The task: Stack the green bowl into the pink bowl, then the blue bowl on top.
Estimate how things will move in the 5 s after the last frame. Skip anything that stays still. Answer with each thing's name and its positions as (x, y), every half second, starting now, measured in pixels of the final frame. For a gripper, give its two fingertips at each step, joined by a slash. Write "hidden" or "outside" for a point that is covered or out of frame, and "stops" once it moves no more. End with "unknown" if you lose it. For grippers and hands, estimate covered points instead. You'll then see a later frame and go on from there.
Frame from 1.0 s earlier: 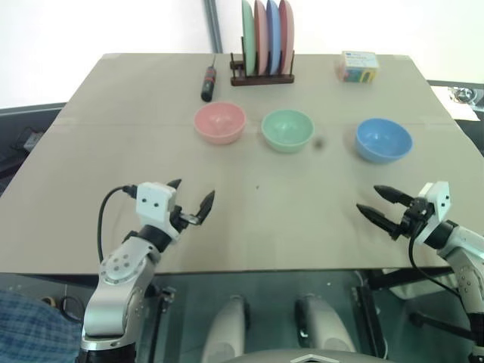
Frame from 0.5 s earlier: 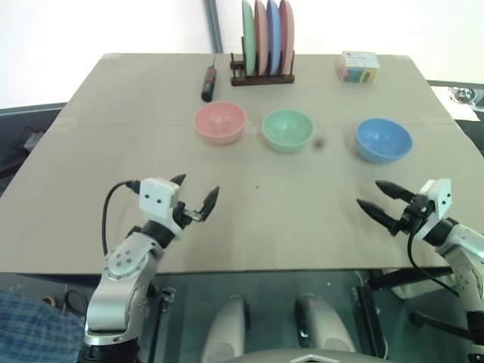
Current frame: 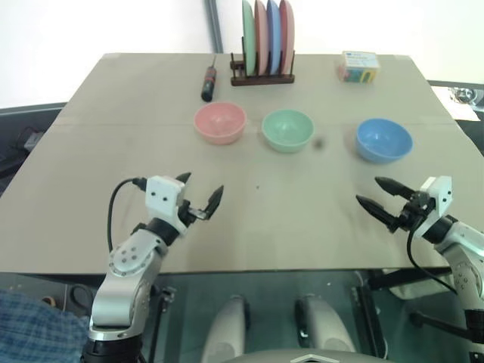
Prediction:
pink bowl: (220, 123) (224, 123) (224, 123) (238, 135) (261, 160) (284, 184) (284, 178) (281, 176) stops
green bowl: (287, 131) (292, 131) (292, 131) (293, 131) (296, 130) (299, 130) (295, 130) (290, 129) (290, 129) (290, 129) (287, 119)
left gripper: (191, 172)/(224, 185) (206, 142)/(234, 147) (219, 136)/(243, 152) (235, 150)/(253, 168) (258, 174)/(269, 191) (281, 199)/(284, 214) (258, 168)/(268, 193) (222, 139)/(241, 172) (158, 153)/(190, 174) (153, 162)/(187, 183) (157, 161)/(190, 183)
right gripper: (374, 178)/(355, 195) (354, 147)/(335, 169) (354, 146)/(334, 169) (356, 146)/(335, 169) (358, 147)/(338, 170) (361, 148)/(340, 171) (357, 139)/(337, 162) (352, 127)/(333, 151) (313, 125)/(310, 155) (289, 133)/(292, 154) (291, 141)/(293, 147)

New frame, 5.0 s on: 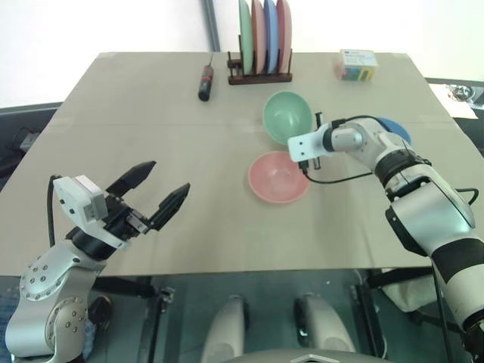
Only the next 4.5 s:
green bowl: (287, 119) (277, 114) (278, 175) (279, 175) (279, 175) (279, 175) (279, 175) (279, 175) (280, 175) (284, 172)
blue bowl: (383, 141) (383, 141) (383, 141) (383, 141) (381, 139) (381, 139) (391, 135) (355, 133) (289, 152) (287, 170)
left gripper: (157, 161)/(190, 183) (166, 153)/(197, 176) (174, 148)/(203, 174) (191, 148)/(217, 176) (199, 146)/(223, 175) (201, 146)/(225, 176) (202, 147)/(225, 176) (201, 147)/(225, 176) (198, 150)/(222, 179) (184, 167)/(210, 191)
right gripper: (291, 141)/(293, 147) (293, 141)/(293, 146) (296, 178)/(306, 196) (354, 124)/(349, 143) (372, 120)/(361, 136) (371, 136)/(360, 151) (376, 145)/(368, 152) (347, 146)/(334, 154) (303, 162)/(288, 180) (334, 158)/(328, 173)

